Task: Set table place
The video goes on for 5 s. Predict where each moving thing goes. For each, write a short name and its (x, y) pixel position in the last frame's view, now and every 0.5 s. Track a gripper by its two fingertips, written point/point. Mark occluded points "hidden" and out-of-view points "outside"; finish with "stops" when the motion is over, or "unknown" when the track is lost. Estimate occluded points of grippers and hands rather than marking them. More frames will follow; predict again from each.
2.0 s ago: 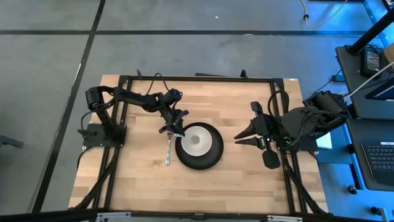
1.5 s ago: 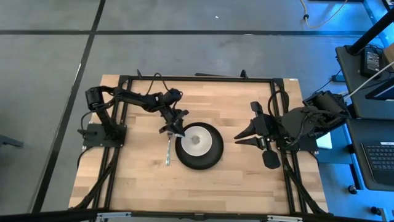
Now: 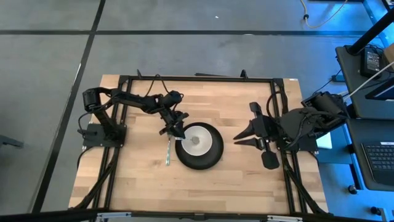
metal spoon with light blue handle: (187, 139) (188, 143) (189, 146) (190, 146) (190, 146) (190, 146) (190, 146) (190, 146) (190, 146) (192, 148) (193, 149)
robot's left gripper: (182, 140)/(184, 138) (178, 147)/(181, 145) (177, 152)/(179, 151) (179, 151)/(182, 149) (185, 140)/(187, 139) (193, 127)/(193, 127) (175, 123)/(175, 123) (175, 133)/(175, 133) (182, 135)/(182, 135) (185, 137)/(185, 137) (185, 138)/(185, 138)
robot's right gripper: (235, 143)/(234, 140) (233, 145)/(233, 142) (233, 145)/(233, 142) (233, 145)/(233, 142) (233, 145)/(233, 142) (232, 140)/(232, 137) (233, 123)/(234, 120) stops

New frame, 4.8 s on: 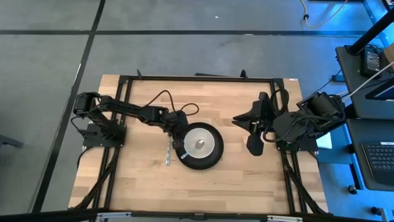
robot's left gripper: (185, 138)/(185, 138) (180, 133)/(180, 133) (172, 115)/(172, 115) (150, 99)/(150, 99) (134, 95)/(134, 95) (133, 94)/(133, 94) (128, 94)/(128, 94) (124, 96)/(124, 96) (134, 106)/(134, 106) (146, 111)/(146, 111) (151, 117)/(151, 117)
robot's right gripper: (233, 122)/(233, 119) (233, 122)/(233, 119) (232, 129)/(233, 127) (240, 125)/(240, 122) (249, 134)/(248, 130) (226, 104)/(226, 101) (234, 100)/(234, 98) (249, 109)/(249, 107) (250, 114)/(249, 112) (253, 117)/(252, 115) (253, 119)/(252, 117)

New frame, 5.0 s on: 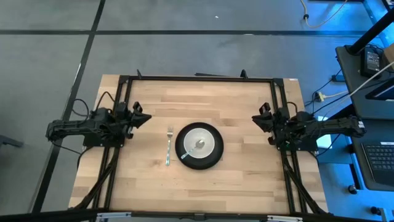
robot's right gripper: (253, 119)/(252, 117) (249, 122)/(248, 120) (245, 128)/(244, 126) (245, 127)/(244, 125) (251, 124)/(250, 122) (260, 121)/(259, 119) (256, 149)/(254, 147) stops

